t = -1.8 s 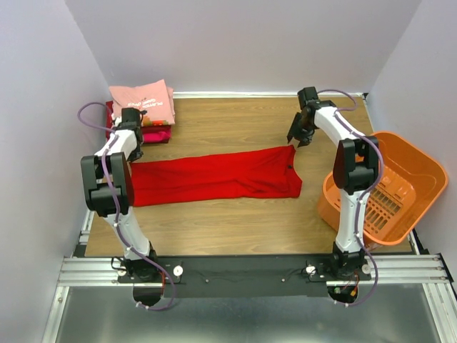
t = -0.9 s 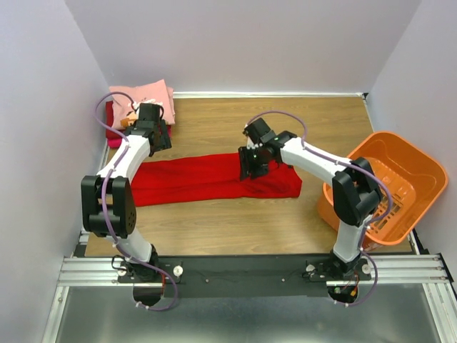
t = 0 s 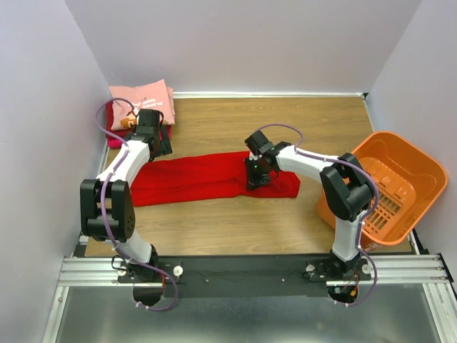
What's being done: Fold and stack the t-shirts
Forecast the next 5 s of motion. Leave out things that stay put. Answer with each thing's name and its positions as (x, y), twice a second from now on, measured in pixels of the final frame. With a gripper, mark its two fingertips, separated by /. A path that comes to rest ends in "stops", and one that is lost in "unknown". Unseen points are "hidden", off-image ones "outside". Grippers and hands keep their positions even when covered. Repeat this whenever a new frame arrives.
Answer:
robot's left gripper: (143, 158)/(164, 152) (143, 162)/(165, 156) (143, 165)/(165, 159) (144, 170)/(165, 164) (143, 171)/(165, 166) (143, 172)/(165, 167) (143, 172)/(165, 167) (145, 167)/(167, 161) (159, 184)/(179, 177) stops
robot's right gripper: (247, 189)/(251, 189) (250, 189)/(251, 189) (248, 188)/(248, 188) (244, 189)/(245, 189) (243, 189)/(243, 189) (237, 188)/(248, 188) (263, 166)/(277, 169) (284, 153)/(296, 157) (287, 152)/(295, 155) (287, 151)/(292, 152) (291, 148)/(291, 148)

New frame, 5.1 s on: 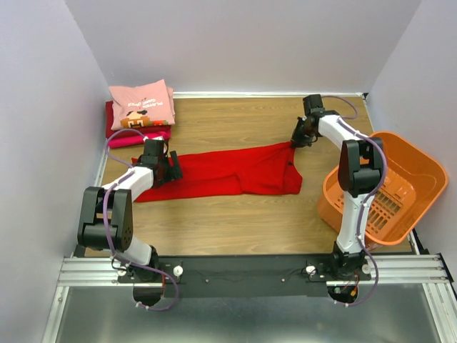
red t-shirt: (218, 173) (220, 169) (221, 166) (221, 166) (221, 166) (223, 165) (228, 161) (228, 159) (227, 159) (228, 164) (230, 167)
robot's left gripper: (160, 182)/(180, 176) (161, 181)/(181, 175) (162, 180)/(182, 174) (163, 166)/(183, 160) (168, 177)/(188, 170) (172, 182)/(191, 174) (185, 196)/(204, 187) (177, 179)/(197, 171) (175, 195)/(195, 187) (187, 205)/(206, 197) (207, 217)/(226, 210)
robot's right gripper: (292, 146)/(292, 146) (292, 137)/(292, 137) (290, 132)/(294, 134) (286, 122)/(296, 128) (254, 154)/(266, 157) (258, 156)/(270, 159) (259, 127)/(271, 131) (257, 126)/(270, 129) (237, 145)/(250, 147) (239, 147)/(252, 150) (234, 140)/(247, 142)

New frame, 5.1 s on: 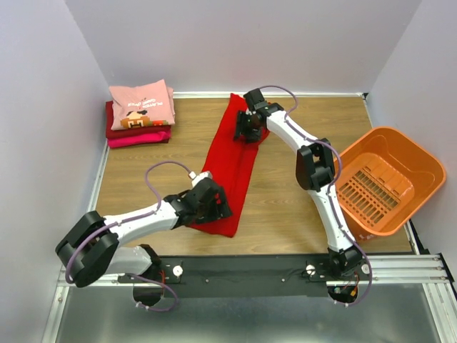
red t-shirt: (231, 167) (237, 169) (238, 169) (238, 169) (238, 169) (238, 169) (238, 169) (238, 168) (238, 167) (238, 156) (238, 150)
robot's left gripper: (212, 220)/(232, 214) (239, 230)/(260, 227) (229, 206)/(253, 205) (200, 211)/(224, 209) (200, 222)/(221, 220) (200, 234)/(217, 232) (204, 235)/(215, 235) (211, 237)/(211, 237) (212, 228)/(212, 228) (211, 203)/(211, 203) (213, 180)/(213, 180)
robot's right gripper: (234, 139)/(247, 142) (234, 140)/(247, 142) (240, 136)/(255, 139) (260, 182)/(276, 184) (258, 213)/(274, 215) (255, 227)/(269, 229) (256, 235)/(267, 236) (261, 238)/(261, 238) (261, 232)/(261, 232) (252, 202)/(252, 202) (255, 179)/(255, 179)

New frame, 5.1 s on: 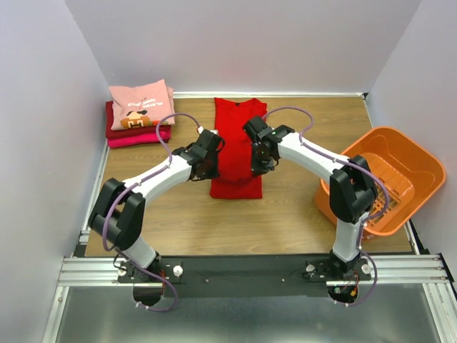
robot's left gripper: (214, 176)/(214, 176) (214, 155)/(214, 155) (208, 151)/(217, 150) (200, 153)/(218, 152) (202, 169)/(219, 167) (205, 179)/(222, 178) (205, 179)/(222, 178) (204, 180)/(221, 180) (205, 179)/(221, 179) (207, 180)/(220, 180) (213, 181)/(217, 181)
robot's right gripper: (256, 174)/(256, 174) (261, 156)/(261, 156) (256, 149)/(265, 150) (246, 142)/(261, 144) (231, 153)/(243, 154) (232, 161)/(243, 162) (235, 141)/(247, 143) (250, 138)/(262, 141) (256, 171)/(269, 173) (256, 181)/(268, 184) (258, 182)/(260, 182)

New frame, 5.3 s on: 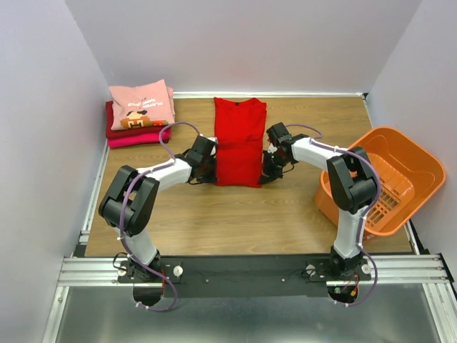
red t-shirt: (239, 143) (238, 153) (237, 167) (239, 170) (241, 168) (242, 161) (239, 157) stops
robot's left gripper: (216, 181)/(216, 181) (213, 183)/(213, 183) (215, 199)/(215, 199) (219, 194)/(219, 194) (217, 177)/(217, 177) (216, 161)/(216, 161) (212, 151)/(213, 151) (190, 140)/(210, 134) (195, 162)/(214, 156) (207, 164)/(223, 158) (210, 168)/(225, 161)
robot's right gripper: (259, 184)/(259, 184) (262, 183)/(262, 183) (266, 191)/(266, 191) (265, 171)/(265, 171) (264, 156)/(264, 156) (260, 136)/(260, 136) (255, 131)/(255, 131) (245, 120)/(263, 123) (239, 140)/(255, 140) (236, 157)/(251, 158) (236, 160)/(251, 161)

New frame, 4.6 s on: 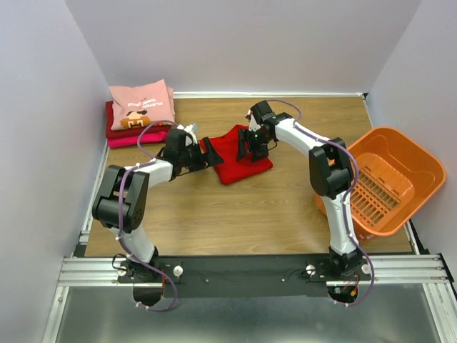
red t-shirt: (237, 154) (237, 154) (237, 154) (235, 150) (216, 130) (193, 117) (174, 107) (161, 100) (149, 98) (148, 100) (146, 103)
robot's left gripper: (209, 166)/(224, 160) (212, 168)/(226, 161) (223, 167)/(223, 167) (218, 149)/(218, 149) (202, 122)/(202, 122) (184, 107)/(184, 107) (163, 92)/(163, 92) (143, 88)/(143, 88) (123, 88)/(123, 88) (106, 87)/(129, 86) (102, 85)/(129, 80)
robot's right gripper: (236, 160)/(251, 161) (236, 160)/(251, 161) (236, 160)/(251, 161) (236, 162)/(252, 163) (244, 160)/(262, 161) (248, 167)/(266, 168) (248, 169)/(267, 170) (249, 172)/(268, 174) (250, 174)/(268, 176) (250, 174)/(269, 176) (251, 163)/(270, 165)

